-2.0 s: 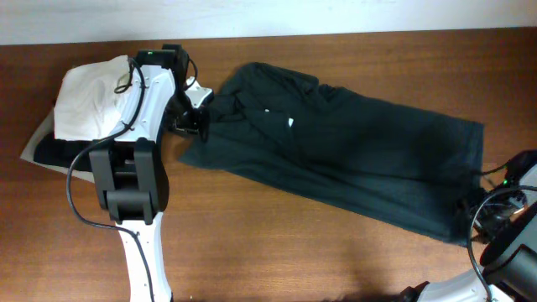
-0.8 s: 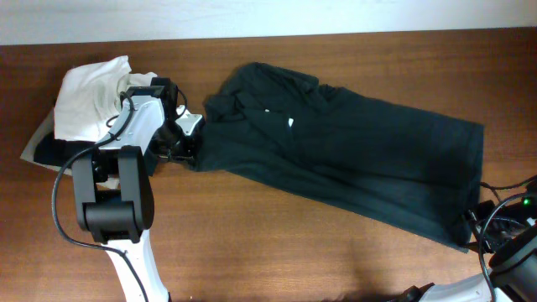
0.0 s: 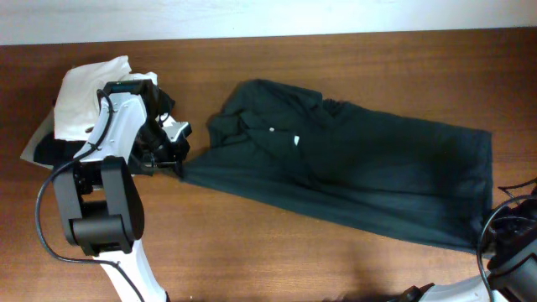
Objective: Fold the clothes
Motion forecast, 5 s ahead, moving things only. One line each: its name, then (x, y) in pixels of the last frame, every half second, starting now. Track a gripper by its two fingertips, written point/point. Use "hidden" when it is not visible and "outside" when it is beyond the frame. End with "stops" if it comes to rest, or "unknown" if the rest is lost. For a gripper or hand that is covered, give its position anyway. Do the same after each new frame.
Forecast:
dark green t-shirt: (349, 164) (338, 158) (341, 161) (342, 163) (342, 163) (342, 163) (312, 168) stops
robot's left gripper: (182, 178)/(183, 178) (218, 123)/(235, 129) (204, 110)/(228, 120) (206, 109)/(232, 120) (219, 132)/(240, 141) (211, 168)/(214, 169) (176, 185)/(176, 185) (173, 180)/(173, 180) (218, 91)/(242, 102) (255, 96)/(266, 104) (245, 92)/(245, 92)
robot's right gripper: (483, 249)/(487, 255) (487, 172)/(498, 190) (496, 203)/(526, 242) (479, 174)/(496, 206) (458, 153)/(479, 185) (473, 199)/(493, 238) (455, 229)/(470, 262) (471, 245)/(475, 253) (484, 142)/(493, 162) (464, 142)/(476, 161) (473, 131)/(489, 151)

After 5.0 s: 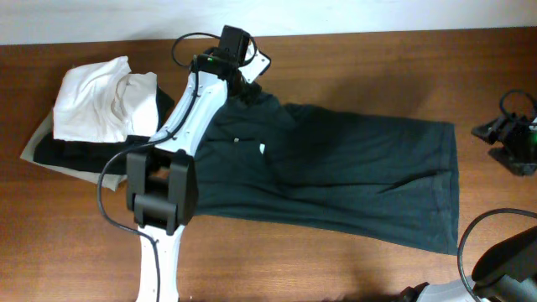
dark green t-shirt: (312, 168) (312, 169) (312, 169) (310, 175) (302, 186) (299, 190) (299, 190) (300, 189) (302, 188) (306, 178) (311, 166)
robot's left gripper: (245, 92)/(245, 92) (208, 107)/(208, 107) (212, 98)/(212, 98) (210, 104)/(210, 104) (177, 146)/(177, 146) (166, 163)/(185, 168) (193, 161)/(193, 161) (180, 149)/(200, 152) (195, 134)/(197, 135) (223, 154)/(223, 154) (234, 128)/(234, 128)
robot's right gripper: (473, 131)/(489, 151) (457, 113)/(477, 128) (433, 119)/(450, 130) (449, 141)/(449, 141) (457, 178)/(458, 178) (445, 191)/(466, 206) (449, 208)/(449, 208) (465, 187)/(487, 212) (459, 181)/(479, 206) (449, 190)/(461, 205) (444, 173)/(445, 177)

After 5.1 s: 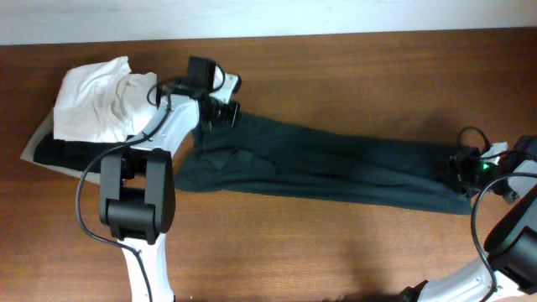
dark green t-shirt: (312, 164) (310, 162) (312, 160) (301, 157) (275, 156) (275, 156) (276, 156) (280, 157) (288, 161) (292, 164) (292, 164)
robot's left gripper: (234, 117)/(236, 117) (208, 94)/(221, 96) (208, 97)/(220, 99) (197, 93)/(211, 97) (186, 90)/(208, 96) (194, 142)/(217, 144) (211, 155)/(222, 154) (202, 121)/(203, 121) (294, 153)/(325, 170) (254, 147)/(270, 152) (290, 140)/(298, 143)
robot's right gripper: (437, 158)/(441, 172) (470, 173)/(489, 193) (448, 179)/(450, 180) (400, 147)/(401, 147) (310, 144)/(336, 146) (360, 167)/(365, 168) (360, 171)/(364, 172) (378, 175)/(380, 176) stops

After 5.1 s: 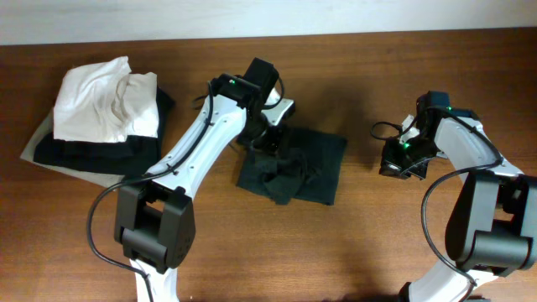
robot's left gripper: (273, 151)/(288, 154) (270, 154)/(271, 155) (331, 143)/(333, 144) (278, 118)/(301, 132) (246, 116)/(271, 128) (245, 115)/(274, 129) (246, 115)/(274, 128) (227, 114)/(256, 124) (227, 112)/(258, 122) (204, 110)/(236, 113) (201, 109)/(233, 114)
robot's right gripper: (381, 172)/(383, 173) (381, 172)/(383, 173) (380, 171)/(384, 173) (347, 135)/(357, 140) (352, 138)/(353, 139) (318, 139)/(325, 142) (349, 152)/(360, 157) (291, 176)/(307, 176) (339, 169)/(340, 169) (292, 180)/(294, 180) (270, 191)/(295, 184)

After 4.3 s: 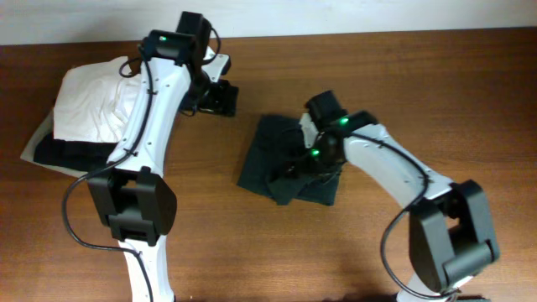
dark green t-shirt: (293, 160) (293, 160) (293, 160) (300, 161) (300, 161) (301, 161) (308, 160) (320, 160) (331, 159) stops
robot's left gripper: (204, 109)/(236, 114) (206, 110)/(238, 114) (190, 108)/(223, 112) (207, 110)/(239, 115) (212, 110)/(244, 116) (213, 108)/(244, 115) (213, 108)/(244, 115) (215, 116)/(247, 123) (254, 124)/(282, 136) (263, 125)/(288, 136) (289, 127)/(289, 127)
robot's right gripper: (287, 174)/(313, 173) (296, 175)/(308, 175) (312, 178)/(312, 178) (331, 161)/(351, 162) (342, 175)/(342, 175) (315, 190)/(321, 188) (360, 171)/(377, 176) (350, 153)/(350, 153) (358, 142)/(358, 142) (369, 152)/(379, 157) (334, 178)/(350, 183)

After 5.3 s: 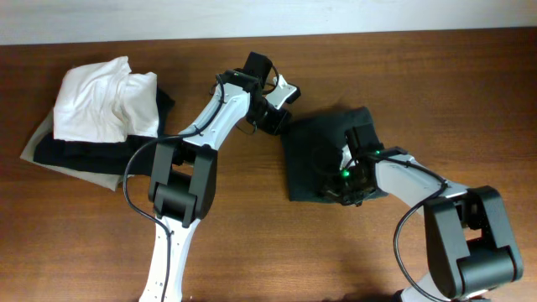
dark green t-shirt: (332, 156) (332, 156) (335, 156) (299, 134) (275, 119) hidden hidden hidden hidden hidden hidden
robot's left gripper: (288, 130)/(288, 130) (262, 110)/(278, 114) (281, 151)/(309, 154) (320, 164)/(320, 164) (144, 64)/(145, 63) (51, 111)/(84, 92) (151, 127)/(204, 145) (147, 128)/(201, 144) stops
robot's right gripper: (321, 195)/(321, 195) (334, 205)/(337, 206) (359, 162)/(363, 163) (363, 178)/(364, 178) (374, 146)/(375, 146) (374, 139)/(382, 142) (392, 161)/(440, 156) (403, 165)/(455, 161) (395, 185)/(446, 181) (378, 184)/(423, 179) (378, 184)/(423, 179)

